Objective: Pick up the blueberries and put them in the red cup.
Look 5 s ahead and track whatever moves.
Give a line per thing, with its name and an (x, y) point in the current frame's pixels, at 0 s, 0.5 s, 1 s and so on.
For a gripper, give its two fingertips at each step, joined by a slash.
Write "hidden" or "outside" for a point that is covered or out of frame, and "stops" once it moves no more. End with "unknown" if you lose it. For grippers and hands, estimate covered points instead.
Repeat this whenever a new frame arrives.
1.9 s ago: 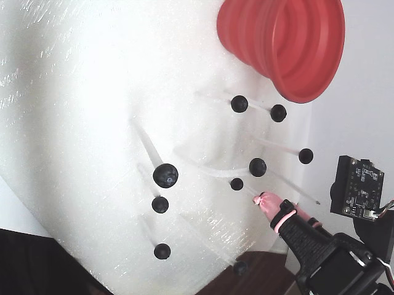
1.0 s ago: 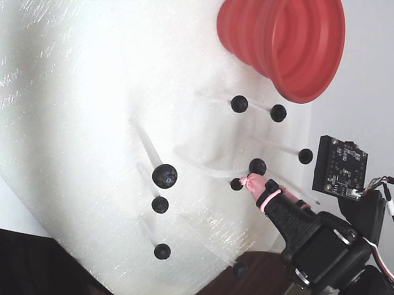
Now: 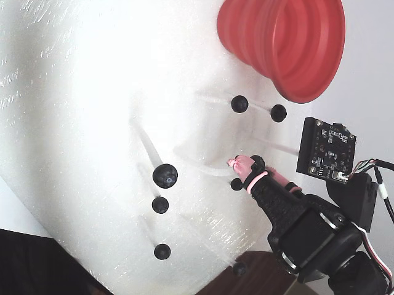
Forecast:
black gripper with pink tips: (235, 161)/(262, 166) (240, 159)/(265, 164) (238, 160)/(261, 165) (240, 160)/(262, 164) (241, 159)/(262, 163) (243, 162)/(264, 166) (251, 162)/(272, 164) (278, 147)/(298, 151) (302, 127)/(322, 134) (311, 107)/(332, 114) (310, 92)/(333, 101)

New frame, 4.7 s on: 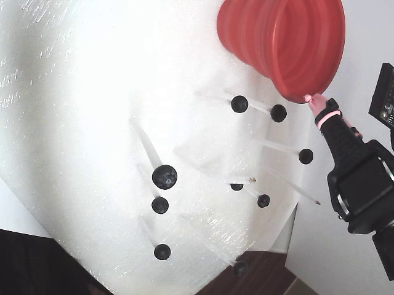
black gripper with pink tips: (311, 98)/(332, 106) (310, 87)/(333, 97) (309, 76)/(334, 87) (304, 89)/(329, 99) (299, 100)/(324, 108) (303, 117)/(327, 124) (303, 141)/(327, 146) (291, 153)/(314, 156) (289, 150)/(311, 154) (277, 144)/(298, 150) (267, 135)/(288, 143)

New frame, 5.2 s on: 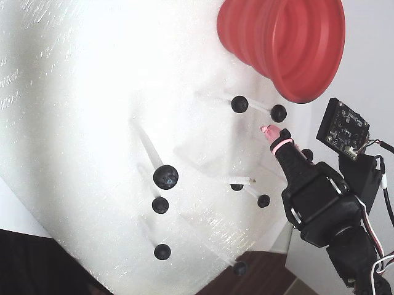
black gripper with pink tips: (267, 129)/(288, 138) (262, 114)/(284, 125) (265, 107)/(287, 119) (255, 106)/(279, 117) (260, 99)/(283, 111) (265, 99)/(285, 110) (268, 99)/(287, 110) (266, 103)/(283, 112) (265, 111)/(282, 118) (278, 111)/(297, 119) (288, 110)/(309, 120)

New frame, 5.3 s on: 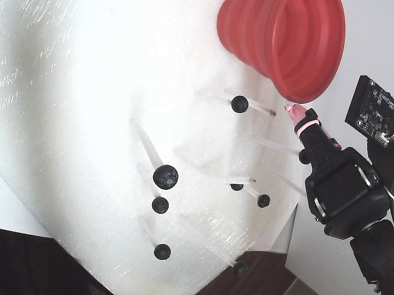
black gripper with pink tips: (292, 108)/(312, 118) (311, 90)/(331, 103) (314, 76)/(332, 90) (311, 74)/(332, 89) (306, 80)/(331, 93) (300, 100)/(325, 112) (288, 122)/(313, 132) (278, 133)/(303, 141) (270, 140)/(294, 148) (253, 136)/(280, 146) (238, 132)/(266, 143)

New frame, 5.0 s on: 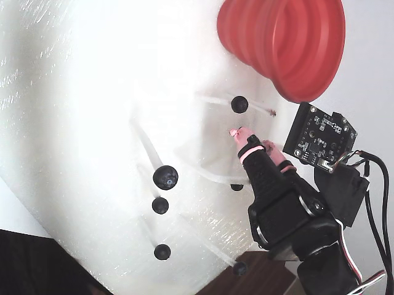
black gripper with pink tips: (238, 132)/(266, 143) (235, 122)/(263, 134) (230, 114)/(258, 126) (228, 105)/(256, 119) (224, 100)/(253, 115) (221, 95)/(250, 111) (218, 93)/(246, 109) (225, 89)/(252, 105) (229, 89)/(254, 103) (228, 91)/(252, 103) (229, 94)/(253, 106)

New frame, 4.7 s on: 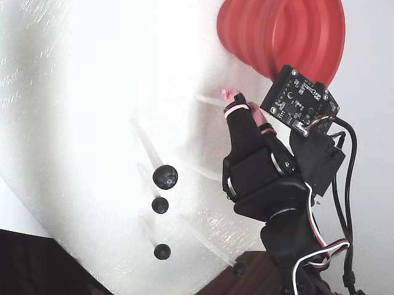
black gripper with pink tips: (227, 92)/(251, 103) (231, 96)/(254, 107) (234, 101)/(257, 112) (243, 103)/(268, 113) (251, 108)/(274, 117) (266, 110)/(289, 120) (284, 106)/(307, 117) (300, 95)/(323, 107) (305, 80)/(328, 93) (308, 71)/(329, 86) (300, 78)/(323, 92)

